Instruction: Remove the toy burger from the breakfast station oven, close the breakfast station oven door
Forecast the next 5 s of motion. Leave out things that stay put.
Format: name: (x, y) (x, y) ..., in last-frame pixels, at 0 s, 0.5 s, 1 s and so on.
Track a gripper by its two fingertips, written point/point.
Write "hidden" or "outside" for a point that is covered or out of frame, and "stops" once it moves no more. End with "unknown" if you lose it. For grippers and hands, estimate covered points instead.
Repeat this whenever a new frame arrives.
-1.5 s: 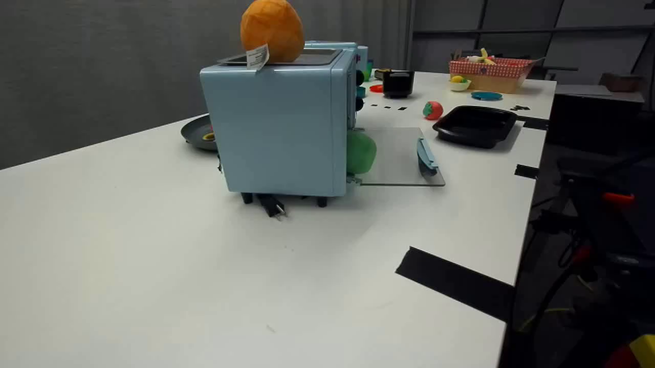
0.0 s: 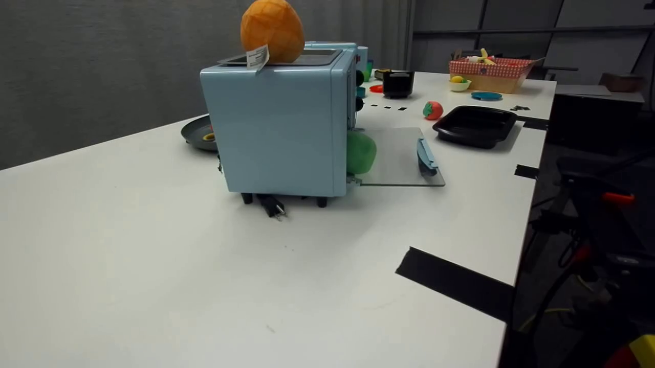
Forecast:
black robot gripper: outside outside outside (469, 24)/(472, 20) (458, 28)/(461, 24) (438, 41)/(443, 36) (405, 72)/(413, 63) (389, 93)/(398, 80) (370, 100)/(381, 86) (355, 93)/(367, 80) (349, 98)/(360, 85)

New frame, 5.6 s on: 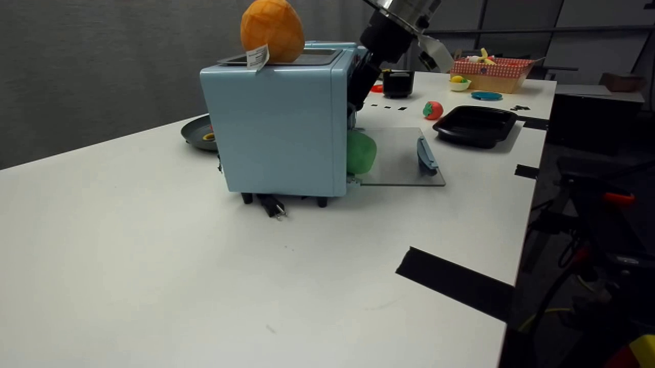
toy burger: hidden hidden hidden hidden hidden hidden hidden (374, 92) (383, 93) (397, 95) (412, 97)
wire oven rack: hidden hidden hidden hidden hidden (325, 129) (342, 128) (362, 127) (368, 126) stops
green plush toy: (355, 152) (355, 152) (355, 152) (354, 152) (354, 152) (362, 152) (372, 152) (383, 151) stops
black robot gripper: (342, 118)/(352, 103) (335, 119)/(347, 106) (332, 116)/(342, 105) (329, 112)/(337, 103) (329, 111)/(337, 103) (347, 117)/(353, 108) (364, 114)/(369, 104) (380, 108)/(384, 98) (393, 107)/(397, 97) (405, 109)/(408, 98) (417, 110)/(420, 99)

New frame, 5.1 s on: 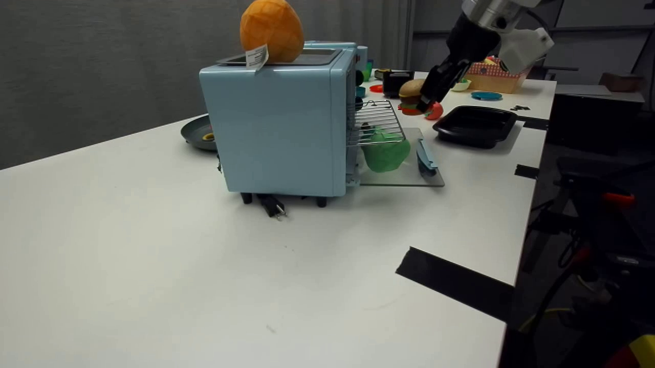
toy burger: (416, 97) (414, 108) (407, 105) stops
wire oven rack: (366, 123) (366, 123) (366, 123) (364, 124) (358, 124) (346, 125) (337, 126) (333, 127) stops
green plush toy: (386, 150) (386, 150) (386, 150) (385, 150) (381, 152) (372, 154) (364, 156) stops
orange plush toy: (271, 32) (271, 32) (271, 32) (271, 32) (271, 32) (271, 32) (265, 32) (259, 32) stops
black robot gripper: (421, 110)/(423, 99) (422, 121)/(426, 103) (422, 125)/(425, 106) (418, 130)/(421, 111) (403, 125)/(406, 106) (385, 125)/(390, 106) (347, 99)/(359, 84) (342, 89)/(355, 84) (350, 101)/(363, 94) (360, 117)/(372, 105) (368, 131)/(381, 115)

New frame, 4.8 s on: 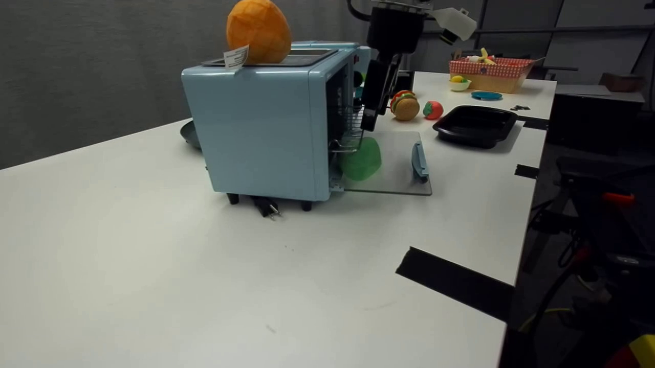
wire oven rack: (331, 127) (331, 128) (330, 128) (331, 127) (327, 126) (318, 125) (309, 124) stops
black robot gripper: (366, 130)/(380, 114) (367, 131)/(381, 116) (367, 130)/(381, 115) (370, 129)/(383, 114) (365, 129)/(378, 115) (353, 132)/(367, 117) (341, 135)/(356, 119) (336, 136)/(352, 120) (344, 129)/(361, 113) (374, 131)/(386, 114) (411, 147)/(416, 127)

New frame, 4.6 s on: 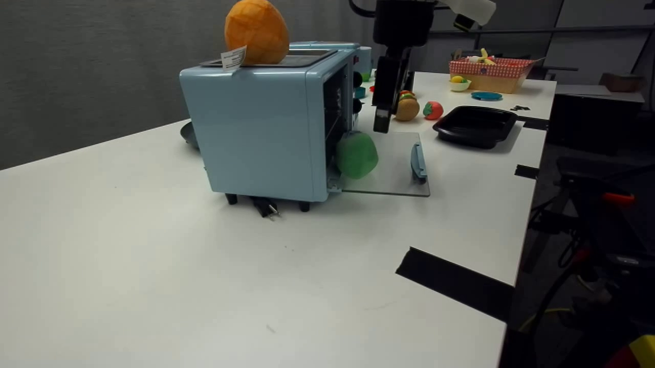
glass oven door with blue handle: (384, 163) (384, 163) (384, 163) (384, 163) (384, 162) (385, 157) (378, 146) (362, 129) (350, 123) (360, 124) (360, 124)
green plush toy: (356, 154) (356, 154) (356, 154) (356, 154) (356, 154) (353, 153) (342, 149) (333, 142) stops
black robot gripper: (381, 132)/(391, 114) (419, 151)/(422, 130) (450, 169)/(449, 145) (443, 178)/(442, 154) (435, 187)/(435, 163) (435, 178)/(435, 155) (426, 153)/(427, 133) (399, 119)/(405, 105) (369, 91)/(384, 86) (356, 70)/(376, 57) (344, 24)/(367, 16)

